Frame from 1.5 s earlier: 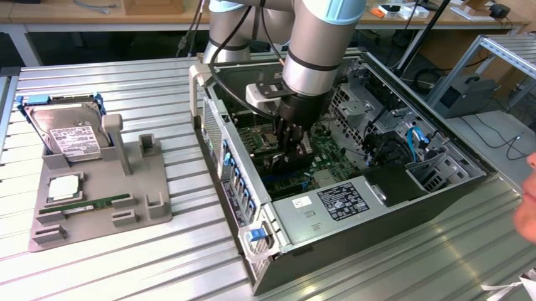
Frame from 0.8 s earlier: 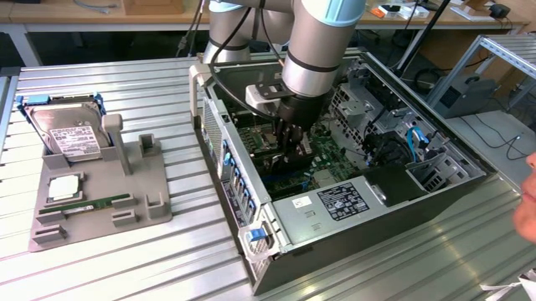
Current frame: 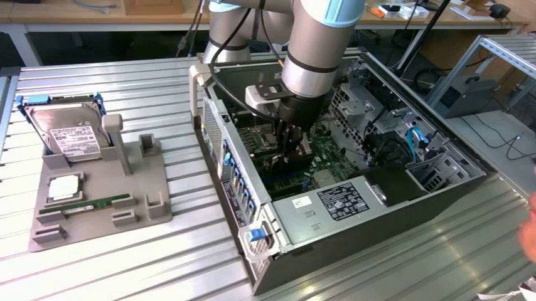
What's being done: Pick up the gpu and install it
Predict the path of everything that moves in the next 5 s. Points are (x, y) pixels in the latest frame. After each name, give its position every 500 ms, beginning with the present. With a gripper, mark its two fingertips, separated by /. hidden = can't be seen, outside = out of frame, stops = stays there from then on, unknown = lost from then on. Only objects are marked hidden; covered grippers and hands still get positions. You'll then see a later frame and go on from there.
gripper: (278, 158)/(282, 165) (279, 159)/(282, 166) (279, 160)/(282, 166) (279, 160)/(282, 166) (276, 155)/(285, 170) (277, 152)/(286, 168) (278, 147)/(287, 164) (280, 152)/(284, 158) (284, 154)/(284, 155) (286, 151)/(287, 152) (295, 149)/(295, 150)

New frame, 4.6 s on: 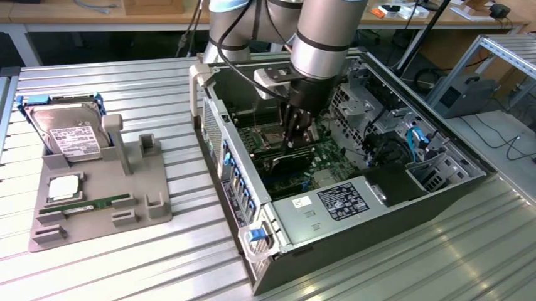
gripper: (287, 151)/(287, 151) (297, 149)/(298, 149) (311, 147)/(311, 147) (310, 148)/(310, 148) (287, 153)/(287, 153) (270, 159)/(270, 159) (267, 160)/(267, 161) (265, 161)/(266, 161) (266, 162)/(266, 162) (273, 160)/(274, 161) (283, 158)/(283, 159)

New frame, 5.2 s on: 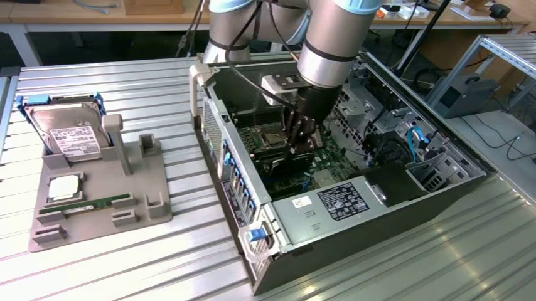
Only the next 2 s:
gripper: (288, 157)/(289, 157) (294, 153)/(294, 153) (304, 150)/(304, 151) (319, 147)/(320, 147) (327, 145)/(328, 145)

